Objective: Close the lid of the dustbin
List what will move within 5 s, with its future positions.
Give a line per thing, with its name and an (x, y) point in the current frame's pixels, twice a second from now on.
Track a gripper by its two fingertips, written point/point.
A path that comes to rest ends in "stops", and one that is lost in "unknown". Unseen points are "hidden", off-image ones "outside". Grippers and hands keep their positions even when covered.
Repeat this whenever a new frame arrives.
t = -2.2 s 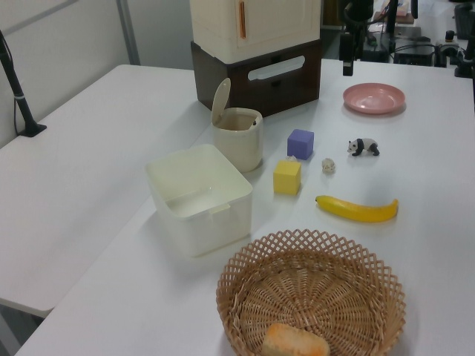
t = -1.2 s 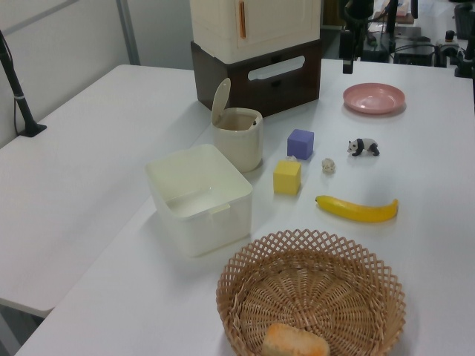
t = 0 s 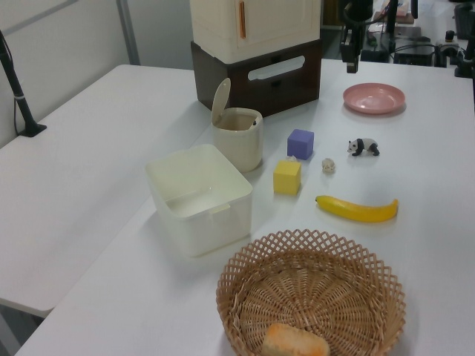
gripper: (353, 72)/(352, 74) (331, 76)/(331, 77) (283, 59)/(283, 59) (245, 60)/(245, 61) (224, 59)/(224, 60) (218, 73)/(217, 73) (220, 76)/(220, 76) (229, 80)/(229, 80) (235, 87)/(235, 87) (233, 78)/(233, 79) (222, 63)/(221, 63)

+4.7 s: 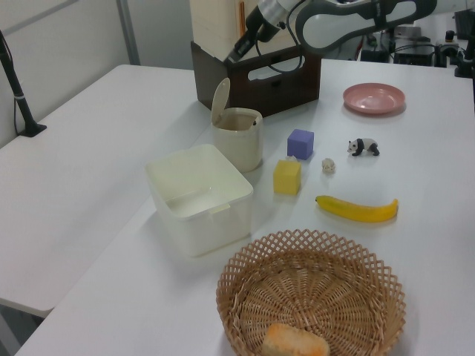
cream dustbin lid: (221, 100) (221, 100) (221, 100) (223, 101) (227, 103) (232, 113) (236, 119) (234, 114) (225, 101) stops
gripper: (227, 65)/(227, 66) (220, 70)/(220, 71) (219, 72)/(218, 72) (220, 79)/(220, 79) (227, 90)/(227, 90) (237, 106)/(237, 106) (242, 123)/(242, 123) (241, 118)/(241, 118) (259, 97)/(259, 97) (252, 91)/(252, 91) (228, 65)/(228, 65)

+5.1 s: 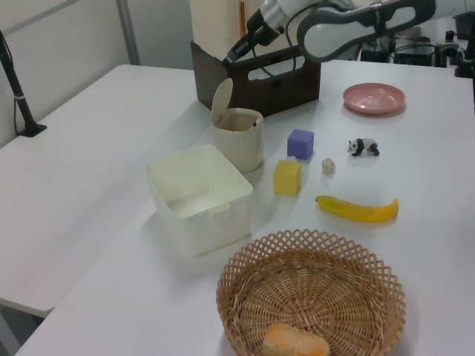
cream dustbin lid: (222, 100) (222, 100) (222, 100) (226, 103) (231, 111) (234, 116) (237, 119) stops
gripper: (225, 65)/(225, 65) (219, 71)/(219, 71) (219, 73)/(219, 73) (228, 85)/(228, 85) (239, 98)/(239, 98) (243, 108)/(243, 108) (245, 118)/(244, 118) (245, 119)/(245, 119) (245, 119)/(244, 119) (252, 108)/(252, 108) (292, 94)/(292, 95)

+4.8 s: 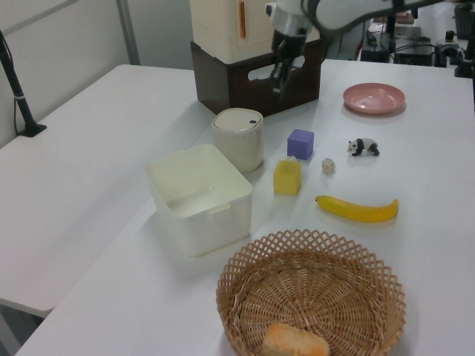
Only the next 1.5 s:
gripper: (276, 99)/(276, 99) (316, 84)/(314, 88) (329, 78)/(322, 93) (341, 60)/(333, 77)

